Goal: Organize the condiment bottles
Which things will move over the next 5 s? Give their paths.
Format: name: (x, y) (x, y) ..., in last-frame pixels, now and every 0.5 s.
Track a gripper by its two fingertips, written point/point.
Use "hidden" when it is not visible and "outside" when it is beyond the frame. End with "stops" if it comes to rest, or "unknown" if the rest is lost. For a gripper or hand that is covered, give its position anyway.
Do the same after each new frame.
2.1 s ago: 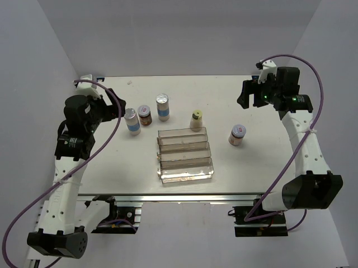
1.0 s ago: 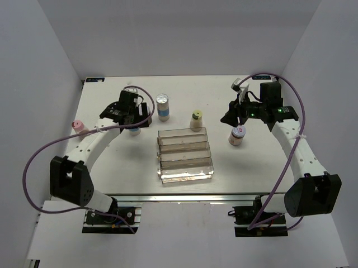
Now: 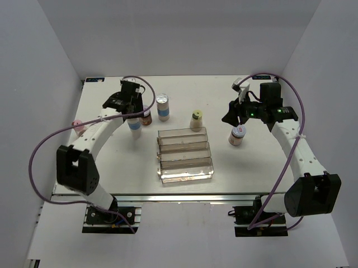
blue-label silver-cap bottle: (134, 121) (156, 120) (173, 131) stops
blue-label silver-cap bottle: (163, 107) (163, 107) hidden hidden hidden (163, 107) (162, 107) (166, 105) (178, 100) (190, 99) (196, 125)
robot's left gripper: (125, 115)/(138, 113) (149, 113)/(161, 113) (167, 118)/(178, 122) (166, 124)/(180, 130) (163, 115)/(180, 120) (137, 112)/(149, 108) (128, 128)/(140, 121) (130, 133)/(142, 126) (134, 139)/(146, 133) (137, 137)/(150, 132) (136, 132)/(152, 127)
robot's right gripper: (222, 119)/(228, 113) (222, 119)/(224, 118) (223, 119)/(224, 117) (219, 122)/(227, 114) (211, 118)/(215, 112) (173, 105)/(182, 96) (157, 109)/(168, 100) (155, 103)/(163, 96) (168, 92)/(175, 85) (188, 98)/(193, 88) (192, 122)/(194, 113)

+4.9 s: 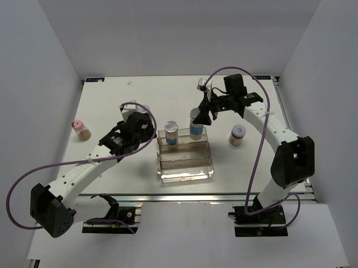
blue-label silver-cap bottle: (172, 133) (172, 133) (172, 133) (172, 133) (172, 133) (172, 133) (178, 132) stops
blue-label silver-cap bottle: (196, 124) (193, 129) stops
dark sauce jar: (145, 115) (145, 115) (145, 115) (145, 115) (145, 116) (151, 119) (162, 137) (172, 148) (169, 148) stops
robot's left gripper: (136, 135)/(152, 130) (132, 128)/(149, 123) (135, 115)/(151, 112) (137, 114)/(152, 112) (138, 115)/(150, 113) (139, 114)/(152, 113) (155, 134)/(168, 135) (164, 144)/(176, 146) (162, 142)/(174, 145) (162, 146)/(176, 149) (160, 132)/(177, 134)
robot's right gripper: (193, 121)/(196, 111) (188, 128)/(192, 119) (190, 132)/(195, 117) (204, 122)/(212, 108) (211, 123)/(220, 110) (222, 115)/(222, 115) (227, 114)/(229, 114) (229, 117)/(231, 116) (225, 126)/(238, 118) (229, 130)/(243, 122) (230, 131)/(242, 124)

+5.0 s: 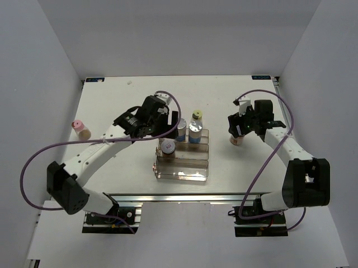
light-label sauce jar: (238, 135) (239, 136) (239, 136) (238, 137) (229, 141) (211, 143) (202, 147) stops
robot's left gripper: (160, 132)/(177, 134) (145, 131)/(164, 131) (143, 132)/(163, 131) (140, 134)/(160, 133) (134, 134)/(154, 132) (119, 144)/(139, 138) (112, 152)/(131, 145) (98, 154)/(115, 142) (82, 148)/(95, 134) (78, 142)/(91, 131) (74, 129)/(87, 119)
robot's right gripper: (230, 131)/(242, 124) (231, 131)/(243, 124) (233, 134)/(248, 127) (234, 135)/(246, 130) (229, 140)/(237, 131) (205, 151)/(208, 138) (201, 148)/(206, 138) (198, 152)/(203, 142) (197, 150)/(203, 136) (213, 135)/(213, 135) (221, 133)/(221, 133)

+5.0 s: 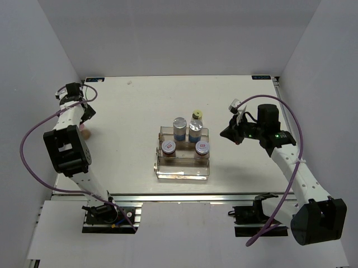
pink-cap spice bottle: (81, 130) (88, 122) (98, 118) (130, 127) (159, 151) (165, 161) (166, 164) stops
robot's left gripper: (74, 129)/(87, 119) (74, 130)/(82, 124) (94, 112)/(103, 107) (119, 124)/(128, 123) (152, 145)/(160, 147) (159, 154)/(167, 155) (158, 155)/(167, 159) (158, 157)/(173, 163) (151, 136)/(169, 139) (137, 136)/(156, 135) (133, 141)/(152, 138)
robot's right gripper: (221, 133)/(221, 133) (222, 133)/(222, 133) (221, 134)/(225, 130) (222, 124)/(222, 124) (223, 120)/(223, 120) (224, 119)/(224, 119) (225, 119)/(226, 119) (216, 123)/(224, 114) (207, 119)/(213, 109) (198, 122)/(202, 110) (192, 119)/(194, 111)

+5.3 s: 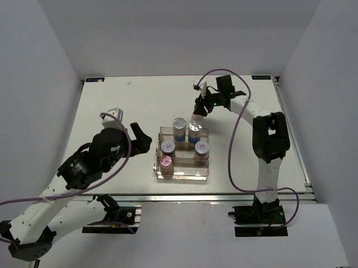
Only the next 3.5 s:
yellow-cap spice bottle: (198, 114) (223, 102) (211, 148) (191, 159) (188, 158) (190, 163) (191, 167) (191, 167)
robot's right gripper: (194, 112)/(198, 105) (220, 102)/(223, 92) (206, 152)/(203, 142) (188, 160)/(186, 150) (185, 160)/(183, 150) (188, 165)/(186, 156) (188, 168)/(186, 152) (189, 136)/(197, 119)

